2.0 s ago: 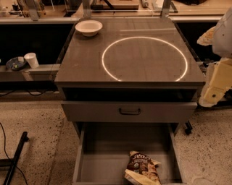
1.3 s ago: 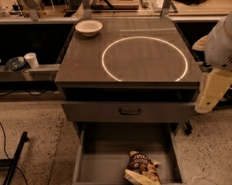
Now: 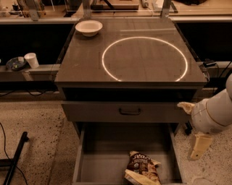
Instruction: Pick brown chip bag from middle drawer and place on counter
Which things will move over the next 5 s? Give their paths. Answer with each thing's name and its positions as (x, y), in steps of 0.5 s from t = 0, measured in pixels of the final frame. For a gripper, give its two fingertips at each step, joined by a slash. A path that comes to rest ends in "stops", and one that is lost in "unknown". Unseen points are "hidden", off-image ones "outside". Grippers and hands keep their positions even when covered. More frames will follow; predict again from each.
brown chip bag: (143, 170) (143, 170) (143, 170) (143, 170) (143, 170) (143, 170) (143, 169) (144, 170) (150, 174) (162, 149) (174, 124)
robot gripper with yellow fingers: (178, 105)/(191, 159) (174, 116)/(184, 170) (163, 133)/(170, 184) (152, 147)/(160, 184) (146, 154)/(154, 184) (142, 164)/(148, 184) (141, 172)/(144, 183) (141, 170)/(143, 177) (146, 163)/(148, 171) (159, 136)/(161, 143) (171, 109)/(173, 116)

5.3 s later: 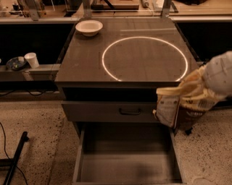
brown chip bag: (182, 107) (182, 80) (177, 59) (176, 55) (174, 42) (157, 27) (145, 23) (138, 27) (136, 32) (139, 37) (143, 46)
robot gripper with yellow fingers: (179, 90)/(182, 97) (177, 59)/(181, 66) (173, 34)/(177, 40) (175, 32)/(178, 38) (174, 18)/(178, 25) (158, 5)/(161, 9) (146, 2)/(148, 7) (137, 7)/(139, 13) (136, 11)/(137, 18) (138, 13)/(140, 24) (144, 15)/(146, 39)

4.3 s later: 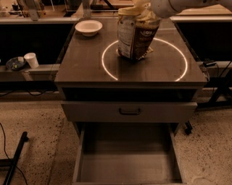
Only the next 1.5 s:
brown chip bag: (137, 34) (142, 43) (143, 46) (141, 52)
robot gripper with yellow fingers: (136, 13)/(138, 19) (142, 15)/(144, 34) (144, 15)/(146, 39) (158, 19)/(156, 46)

